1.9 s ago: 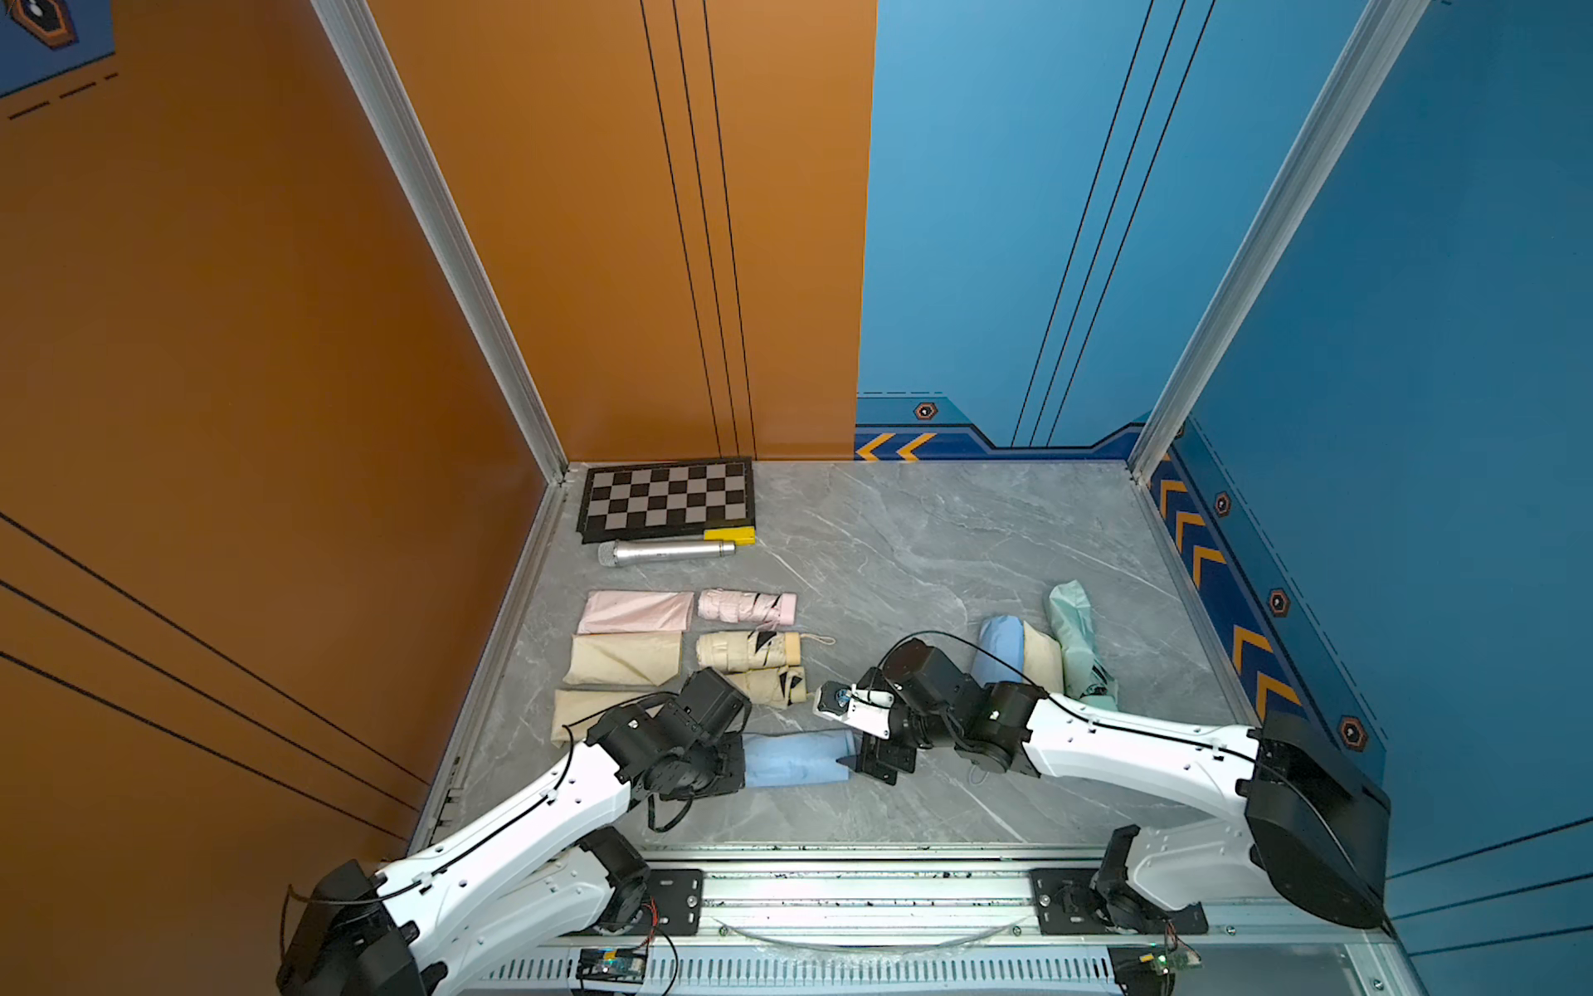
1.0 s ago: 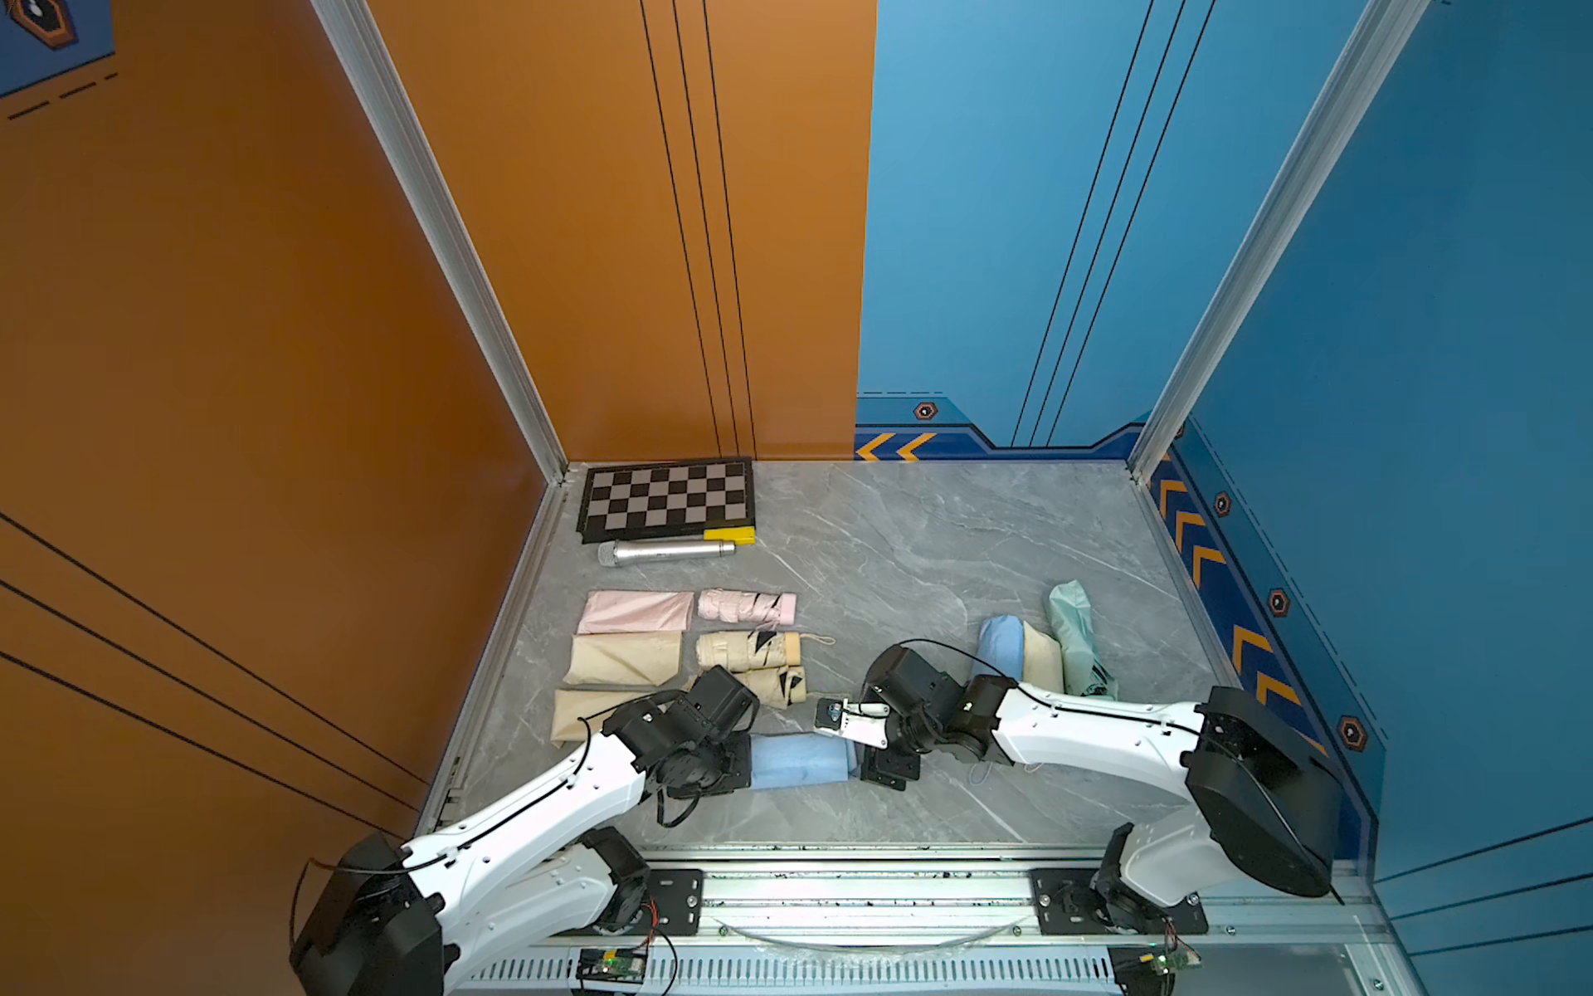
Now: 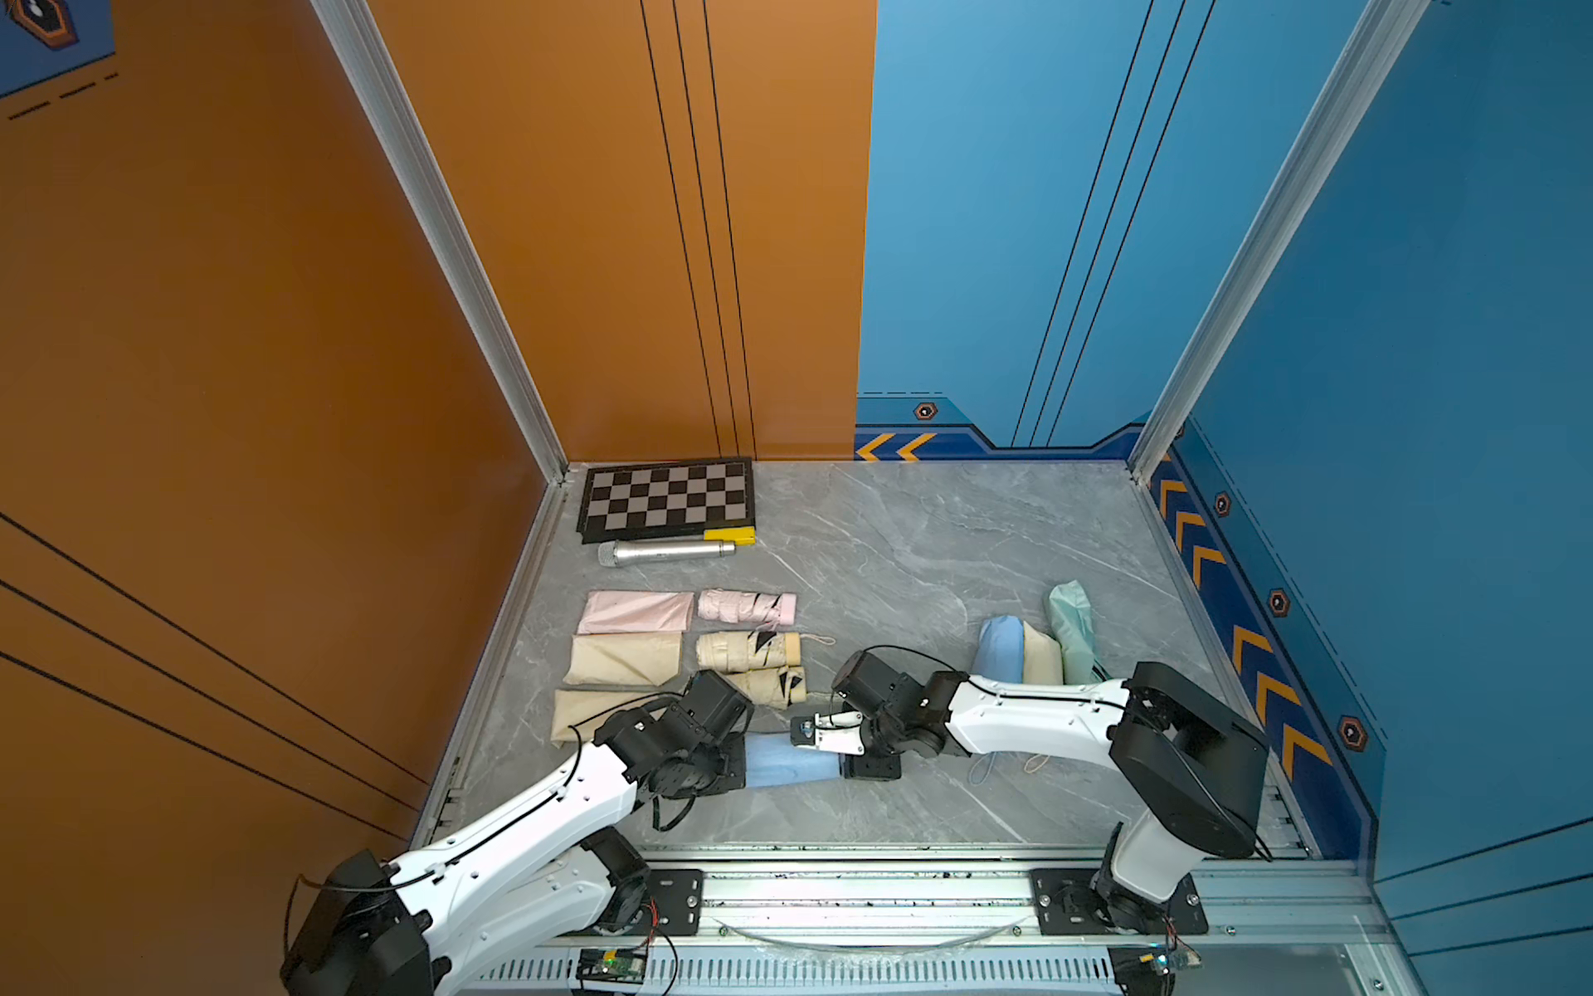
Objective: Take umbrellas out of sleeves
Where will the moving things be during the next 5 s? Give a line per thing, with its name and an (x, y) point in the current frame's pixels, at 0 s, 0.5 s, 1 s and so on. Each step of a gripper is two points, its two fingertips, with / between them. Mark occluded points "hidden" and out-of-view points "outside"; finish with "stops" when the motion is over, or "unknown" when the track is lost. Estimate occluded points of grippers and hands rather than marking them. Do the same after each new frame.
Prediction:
robot's left gripper: (728, 771)/(728, 771) (720, 770)/(720, 770) (704, 764)/(706, 764) (682, 758)/(683, 758) (670, 753)/(670, 752) (681, 753)/(697, 746) (708, 757)/(722, 750) (716, 754)/(717, 753) (702, 750)/(703, 750) (687, 750)/(700, 744) (710, 749)/(721, 744)

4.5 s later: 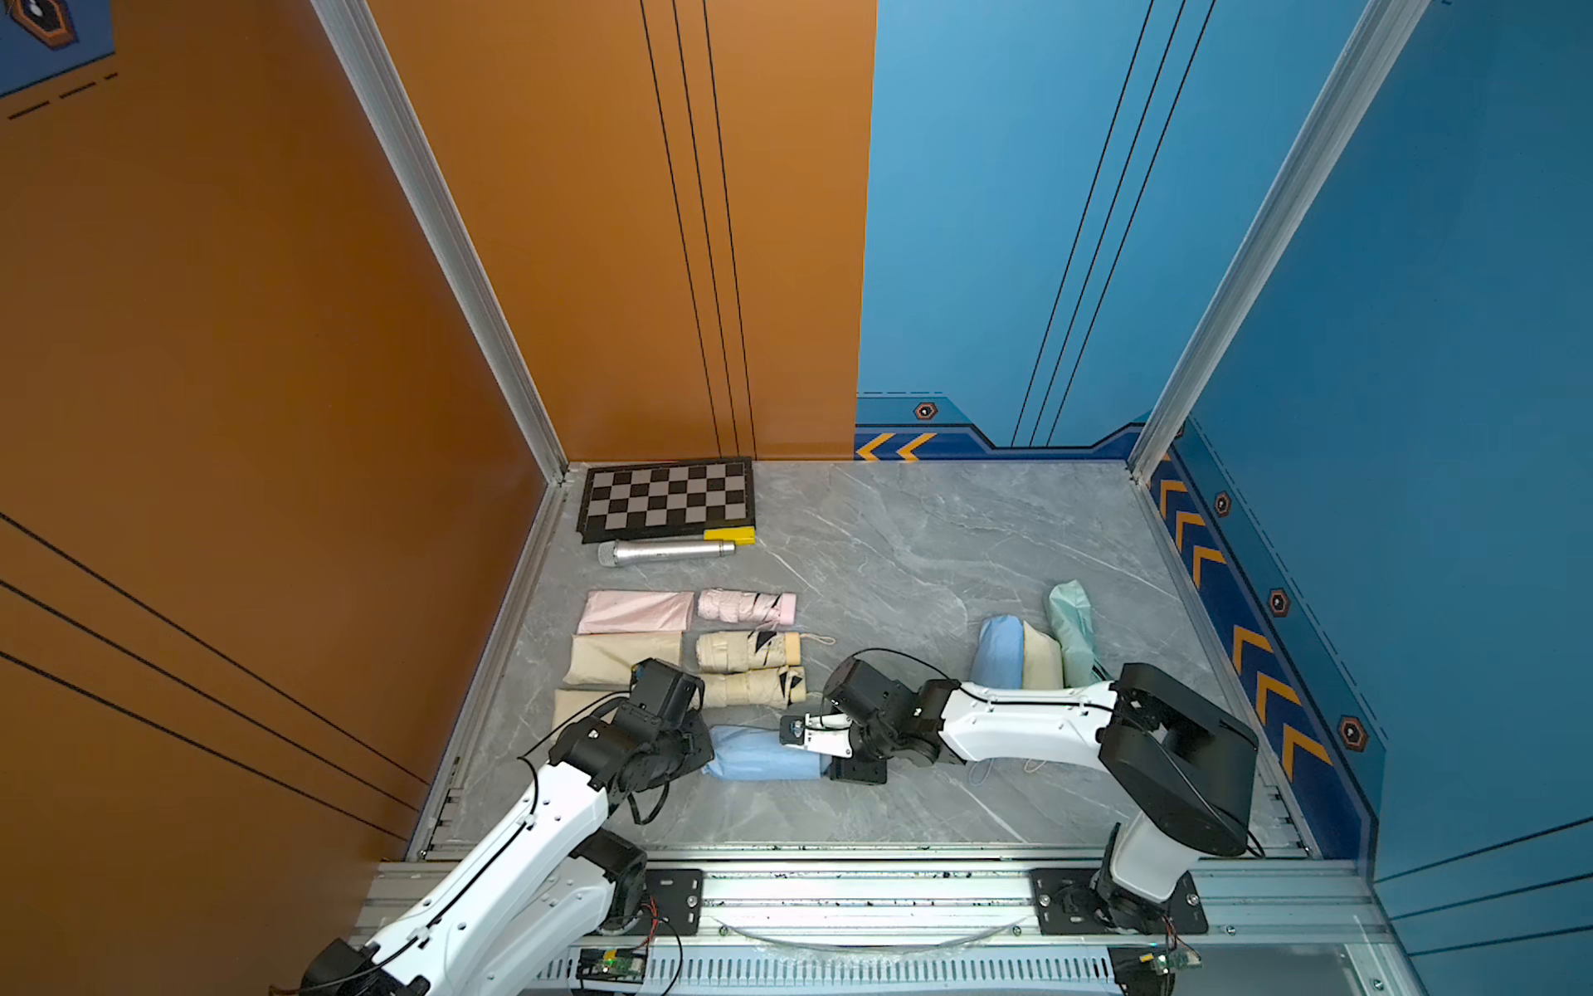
light blue folded umbrella: (774, 754) (779, 754) (784, 754) (788, 755) (778, 760) (754, 767) (741, 767) (739, 767) stops
blue umbrella sleeve: (762, 754) (762, 754) (762, 754) (754, 754) (731, 759) (705, 767) (684, 766) (668, 764) (652, 753) (632, 737) (628, 736)
beige umbrella sleeve: (612, 715) (612, 715) (612, 715) (612, 715) (611, 715) (605, 714) (594, 712) (582, 710) stops
robot's left gripper: (687, 750)/(700, 744) (710, 749)/(721, 744) (715, 745)/(716, 744) (701, 748)/(702, 748) (681, 741)/(682, 741) (656, 743)/(656, 742) (631, 744)/(632, 744) (618, 741)/(619, 740) (612, 712)/(613, 711) (591, 709)/(591, 708) (590, 708)/(591, 707)
robot's right gripper: (828, 772)/(829, 734) (828, 772)/(829, 735) (830, 772)/(831, 735) (841, 772)/(842, 734) (834, 780)/(835, 742) (801, 785)/(803, 747) (793, 786)/(795, 748) (793, 786)/(795, 748) (793, 785)/(795, 747) (793, 783)/(795, 746) (787, 773)/(791, 736)

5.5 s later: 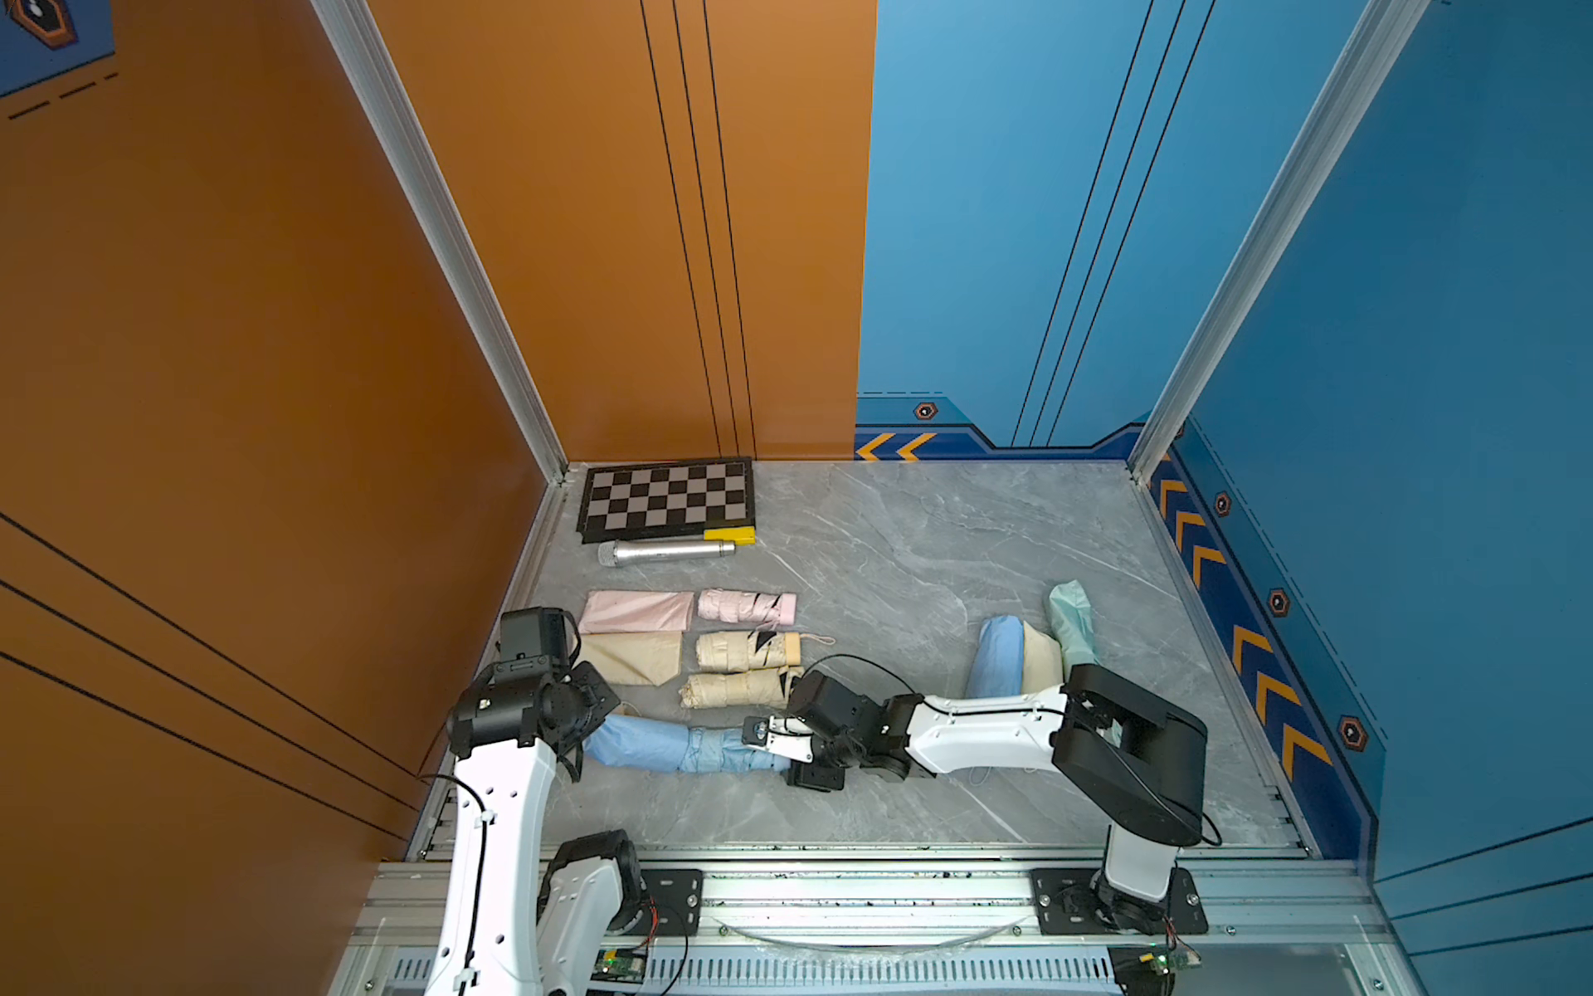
blue umbrella sleeve: (632, 742) (622, 749) (612, 768) stops
blue folded umbrella: (996, 680) (996, 680) (996, 680) (996, 680) (996, 680) (996, 680) (996, 680) (996, 680) (975, 667) (928, 639) (890, 618)
blue umbrella sleeve: (996, 670) (996, 670) (996, 670) (996, 670) (996, 670) (996, 670) (996, 670) (996, 670) (973, 657) (921, 632) (877, 616)
robot's left gripper: (588, 712)/(589, 712) (579, 722)/(580, 722) (555, 738)/(569, 723) (553, 720)/(592, 681) (629, 652)/(692, 621) (703, 631)/(770, 628) (719, 626)/(786, 626) (727, 624)/(791, 625) (730, 625)/(793, 625) (711, 615)/(764, 606) (727, 582)/(765, 574)
robot's right gripper: (785, 773)/(790, 730) (783, 783)/(790, 716) (793, 773)/(802, 707) (799, 731)/(821, 666) (865, 650)/(917, 609) (980, 608)/(1048, 615) (983, 642)/(1042, 655) (971, 665)/(1019, 675) (962, 667)/(996, 673) (900, 631)/(924, 619) (877, 627)/(879, 602)

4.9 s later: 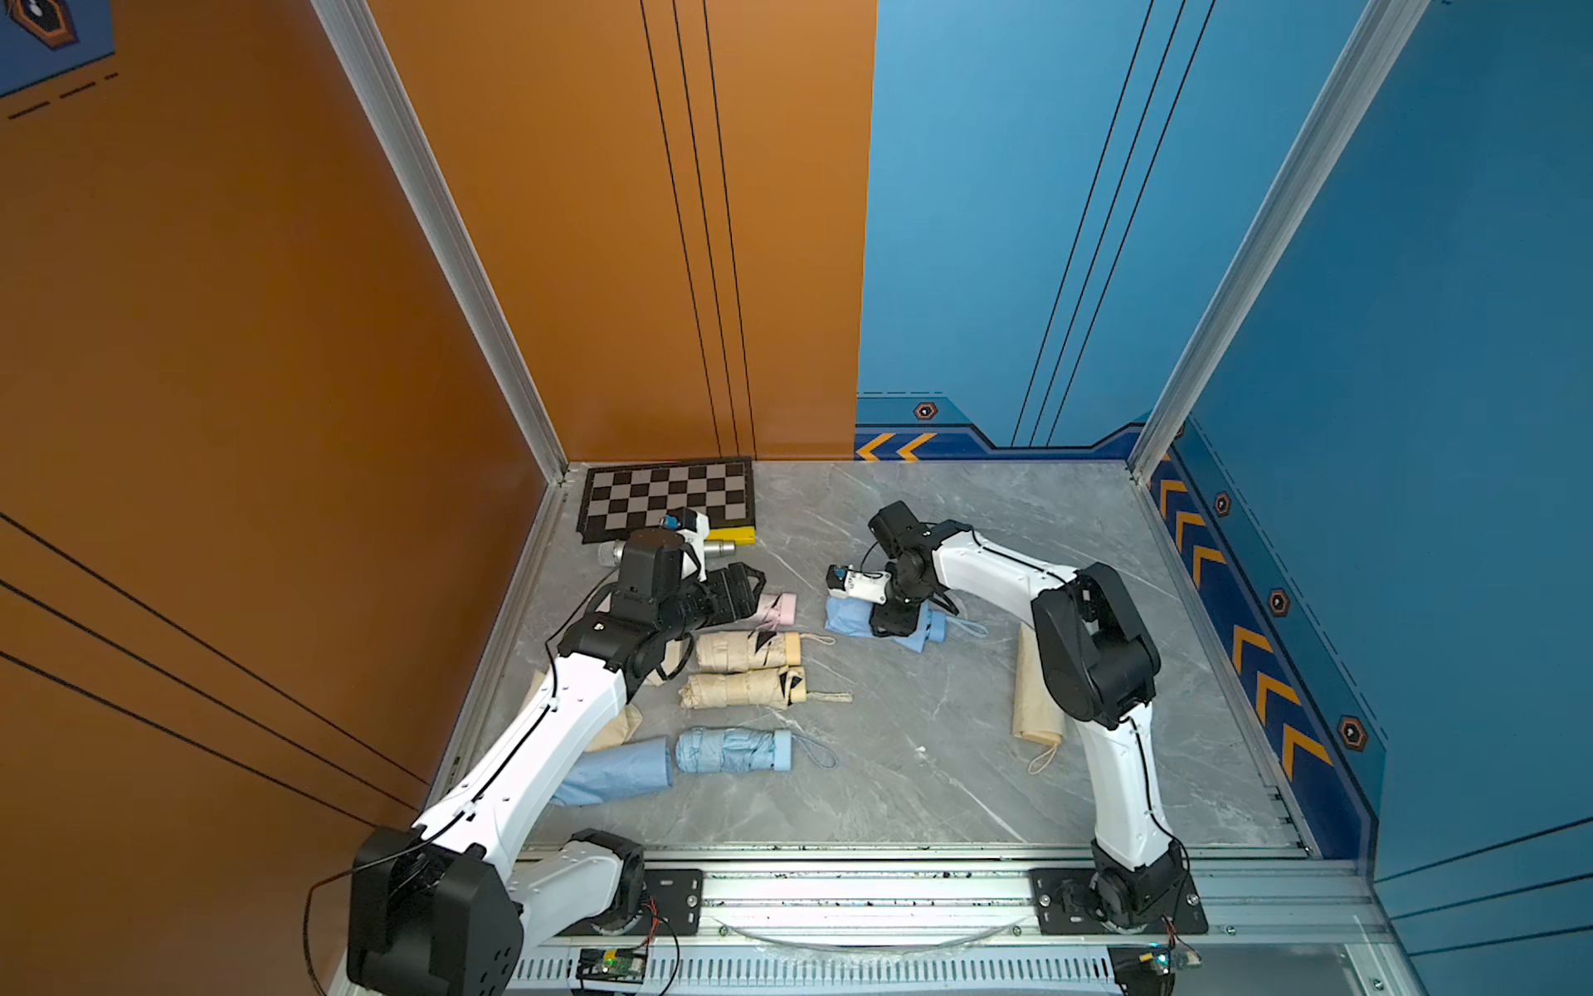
robot's left gripper: (721, 587)/(763, 578) (747, 569)/(777, 562) (767, 564)/(794, 558) (798, 581)/(822, 574) (808, 586)/(825, 581) (817, 590)/(826, 587) stops
robot's right gripper: (877, 632)/(883, 608) (870, 614)/(867, 584) (866, 616)/(868, 564) (885, 555)/(927, 518) (934, 538)/(990, 534) (939, 538)/(994, 543) (938, 553)/(989, 559) (920, 576)/(963, 577) (917, 586)/(947, 586) stops

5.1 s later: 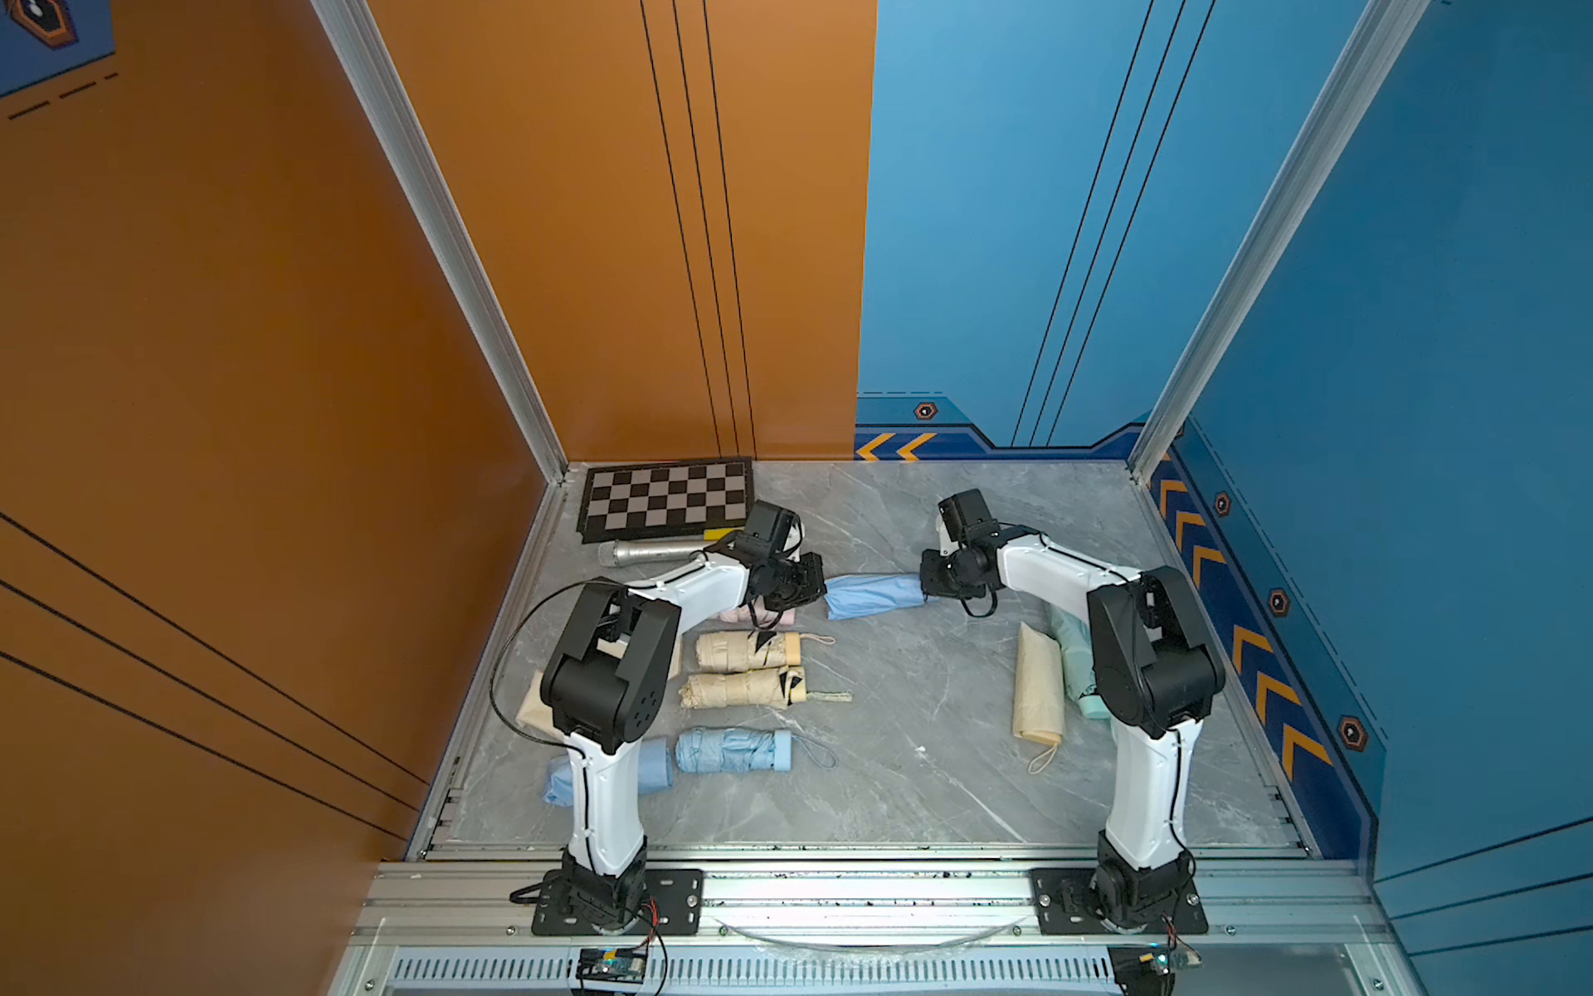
blue folded umbrella: (886, 590) (891, 590) (895, 590) (903, 588) (913, 587) (925, 585) (937, 584) (947, 582) (956, 581) (965, 580) (973, 580)
robot's right gripper: (922, 583)/(939, 585) (929, 580)/(946, 583) (932, 580)/(948, 583) (943, 579)/(959, 582) (952, 579)/(967, 582) (965, 577)/(981, 580) (977, 576)/(993, 579) (987, 574)/(1003, 578) (995, 575)/(1011, 579) (1002, 574)/(1018, 579) (1012, 576)/(1029, 581)

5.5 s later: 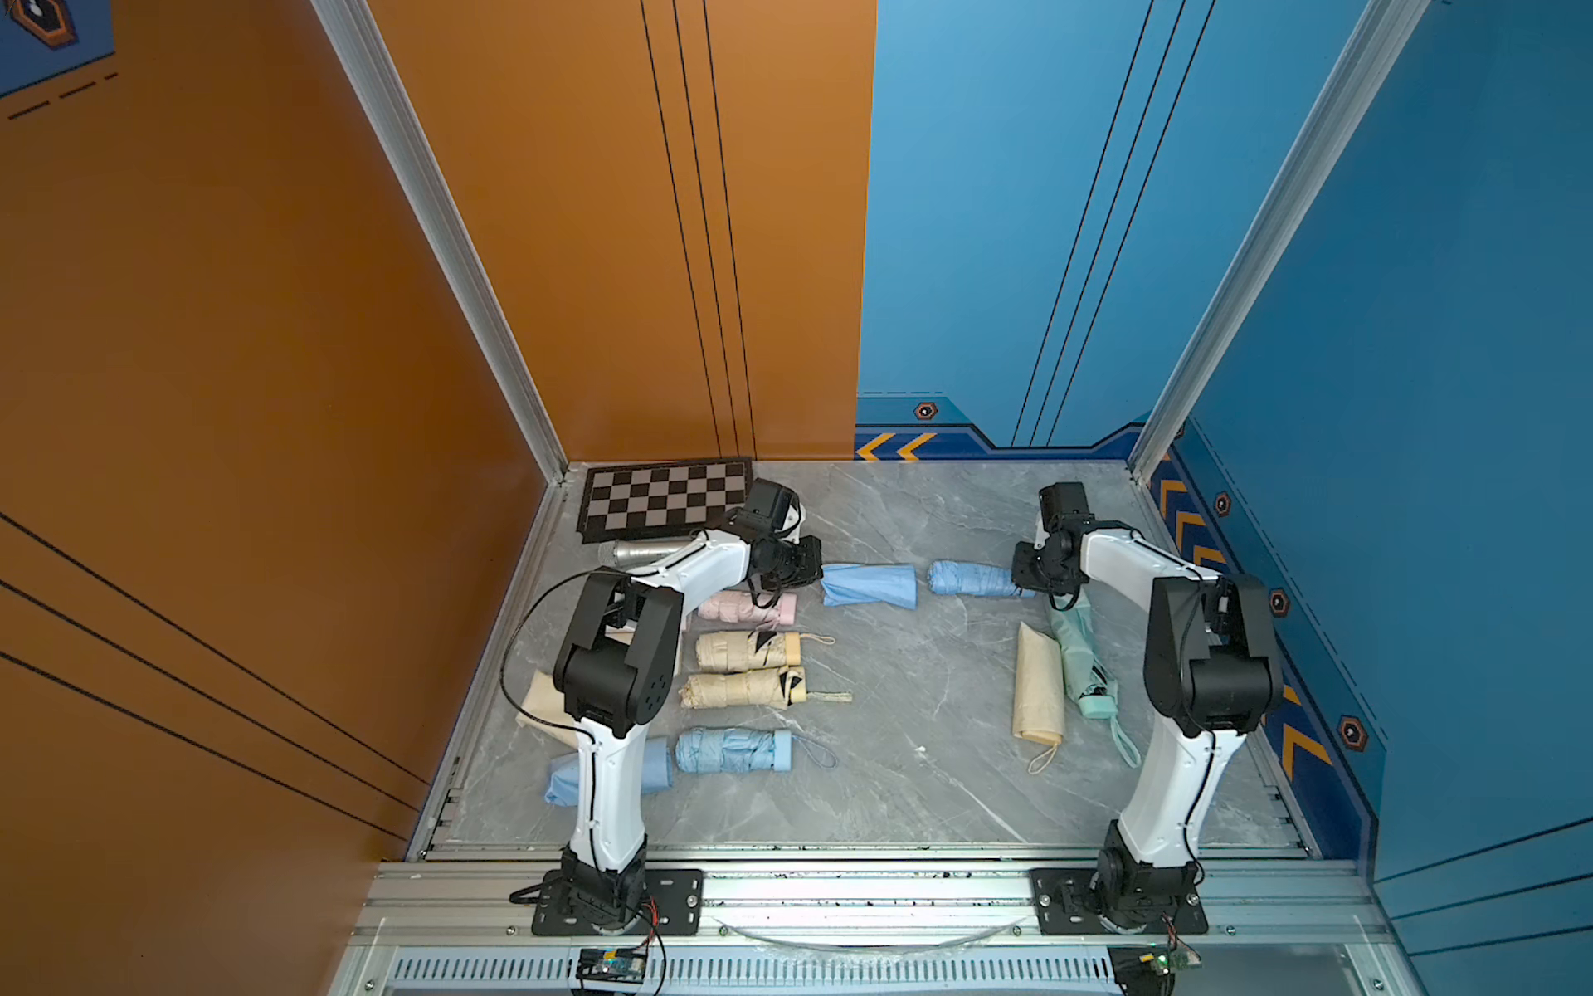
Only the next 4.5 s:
beige sleeved umbrella: (1038, 685) (1038, 685) (1038, 685) (1038, 685) (1038, 685) (1040, 685) (1063, 667) (1060, 650) (993, 622) (943, 637)
mint green sleeved umbrella: (1080, 650) (1080, 650) (1080, 650) (1080, 650) (1080, 650) (1083, 650) (1108, 647) stops
robot's left gripper: (822, 573)/(822, 573) (820, 574)/(824, 572) (804, 564)/(836, 557) (804, 552)/(844, 547) (814, 545)/(853, 542) (815, 545)/(856, 543) (813, 544)/(854, 541) (788, 535)/(832, 530) (765, 529)/(811, 522) (722, 531)/(773, 518)
robot's right gripper: (1020, 577)/(1037, 581) (1018, 577)/(1046, 583) (1015, 546)/(1073, 554) (1029, 604)/(1093, 613) (1014, 643)/(1071, 653) (1014, 666)/(1060, 675) (1050, 653)/(1079, 663) (1049, 636)/(1075, 644) (962, 601)/(984, 592) (905, 663)/(908, 640)

